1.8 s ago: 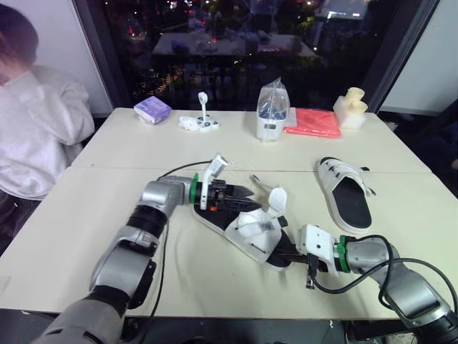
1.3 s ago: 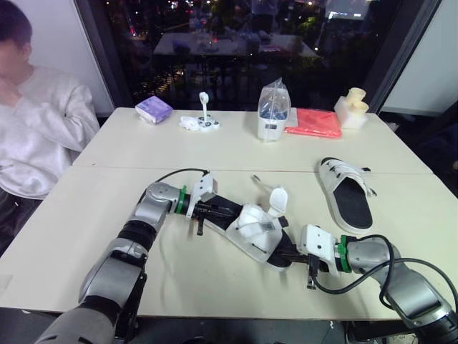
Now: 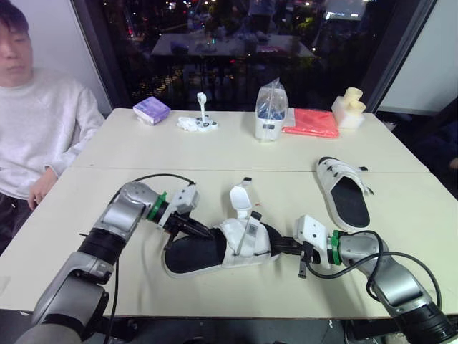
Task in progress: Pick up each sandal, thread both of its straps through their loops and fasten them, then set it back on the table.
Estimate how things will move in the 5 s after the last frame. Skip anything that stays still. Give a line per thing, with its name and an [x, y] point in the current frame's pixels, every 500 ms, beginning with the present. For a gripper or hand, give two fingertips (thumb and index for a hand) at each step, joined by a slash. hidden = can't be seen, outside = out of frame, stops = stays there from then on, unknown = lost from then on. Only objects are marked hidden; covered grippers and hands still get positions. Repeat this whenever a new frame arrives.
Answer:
left gripper: [214, 239]/[215, 236] [253, 219]/[249, 195] [263, 228]/[260, 207] [263, 231]/[262, 217] [263, 213]/[263, 210] [255, 186]/[254, 183] [239, 186]/[238, 183] [234, 180]/[233, 177] [231, 187]/[230, 184] [229, 202]/[228, 199] [228, 209]/[220, 194]

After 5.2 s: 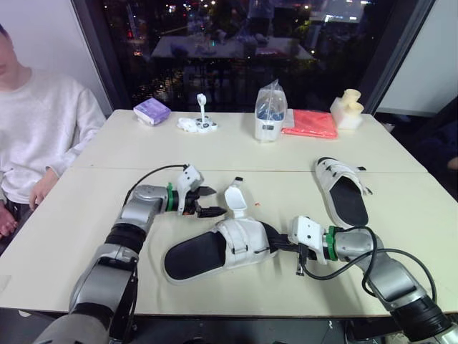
left gripper: [228, 211]/[217, 191] [241, 198]/[234, 186] [255, 185]/[251, 181] [258, 177]/[255, 176] [254, 174]/[251, 173] [250, 171]/[248, 170] [233, 191]/[232, 189] [264, 230]/[263, 226] [250, 229]/[249, 220] [236, 227]/[235, 214] [220, 226]/[219, 219]

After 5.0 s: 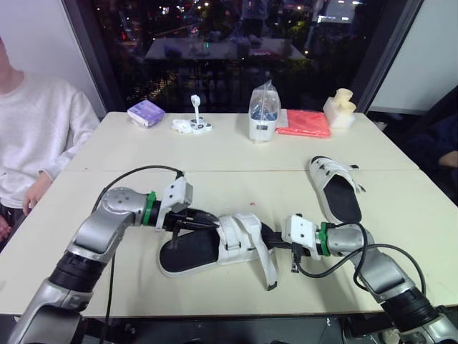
white sandal with black insole: [220, 246] [221, 241] [220, 235] [218, 231] [218, 231] [219, 231] [221, 230] [223, 229] stops
left gripper: [220, 226]/[219, 219] [226, 229]/[226, 223] [228, 227]/[228, 223] [216, 227]/[215, 224] [214, 246]/[213, 237] [247, 279]/[243, 255] [260, 280]/[256, 263] [258, 252]/[256, 249] [258, 234]/[255, 231] [258, 228]/[256, 226] [255, 227]/[253, 225]
right gripper: [261, 238]/[262, 244] [263, 239]/[263, 245] [259, 240]/[260, 246] [252, 242]/[253, 248] [253, 242]/[253, 248] [255, 242]/[255, 248] stops
hand on the left: [10, 229]/[5, 236] [13, 227]/[8, 235] [12, 227]/[7, 235] [9, 228]/[5, 236] [10, 227]/[6, 235] [13, 225]/[9, 233] [16, 223]/[12, 231] stops
hand on the right: [25, 199]/[25, 214] [28, 197]/[28, 212] [27, 198]/[27, 213] [24, 199]/[23, 214] [26, 198]/[26, 213] [29, 196]/[29, 212] [32, 195]/[32, 211] stops

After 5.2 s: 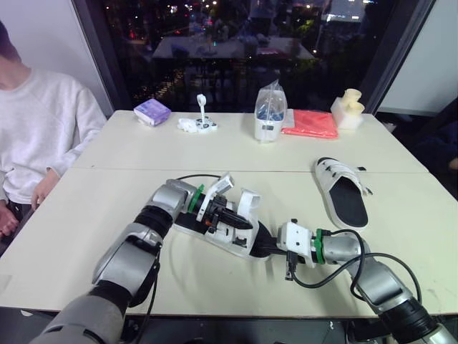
left gripper: [253, 227]/[252, 225] [255, 226]/[254, 224] [256, 228]/[254, 226] [254, 236]/[253, 233] [252, 242]/[253, 238] [244, 255]/[247, 251] [253, 244]/[252, 221] [258, 223]/[255, 219] [257, 232]/[255, 228] [249, 238]/[250, 225] [230, 252]/[234, 224]

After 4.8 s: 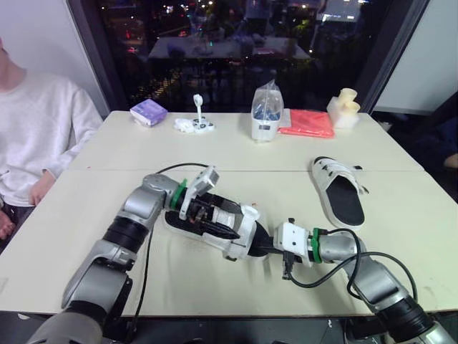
left gripper: [240, 237]/[243, 211] [215, 275]/[220, 245] [228, 282]/[228, 249] [237, 271]/[234, 253] [228, 279]/[228, 271] [237, 252]/[240, 247] [247, 226]/[251, 220] [258, 216]/[255, 206] [266, 197]/[253, 184] [263, 207]/[254, 188] [263, 201]/[259, 191]

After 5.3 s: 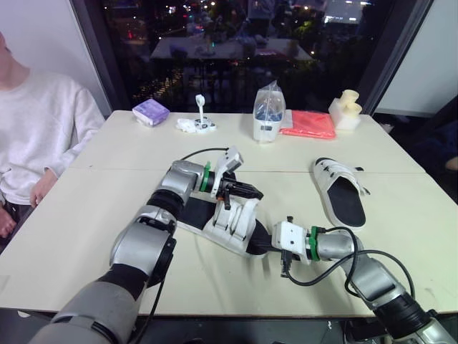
white sandal with black insole: [222, 226] [223, 224] [225, 223] [224, 224] [223, 225] [221, 226] [223, 225] [224, 224] [228, 224] [230, 209] [232, 186]
left gripper: [263, 197]/[263, 193] [266, 191]/[265, 188] [263, 194]/[263, 191] [260, 197]/[257, 195] [257, 200]/[251, 199] [247, 191]/[239, 186] [223, 184]/[221, 160] [211, 211]/[219, 185] [232, 212]/[240, 198] [241, 198]/[246, 191] [240, 175]/[242, 168]
right gripper: [251, 242]/[252, 247] [251, 240]/[252, 246] [253, 240]/[253, 246] [252, 241]/[252, 246] [251, 241]/[252, 247] [252, 242]/[254, 247] [267, 230]/[269, 235] [281, 210]/[283, 212] [290, 207]/[292, 210] stops
hand on the left: [16, 224]/[11, 231] [17, 223]/[13, 231] [19, 221]/[14, 229] [18, 223]/[13, 230] [18, 224]/[13, 232] [15, 225]/[10, 233] [18, 221]/[14, 229] [19, 219]/[15, 227] [22, 216]/[17, 224] stops
hand on the right: [32, 193]/[34, 206] [33, 193]/[34, 206] [35, 191]/[37, 205] [34, 192]/[36, 206] [33, 194]/[35, 207] [31, 195]/[32, 208] [34, 191]/[35, 205] [35, 189]/[37, 203] [38, 186]/[40, 200] stops

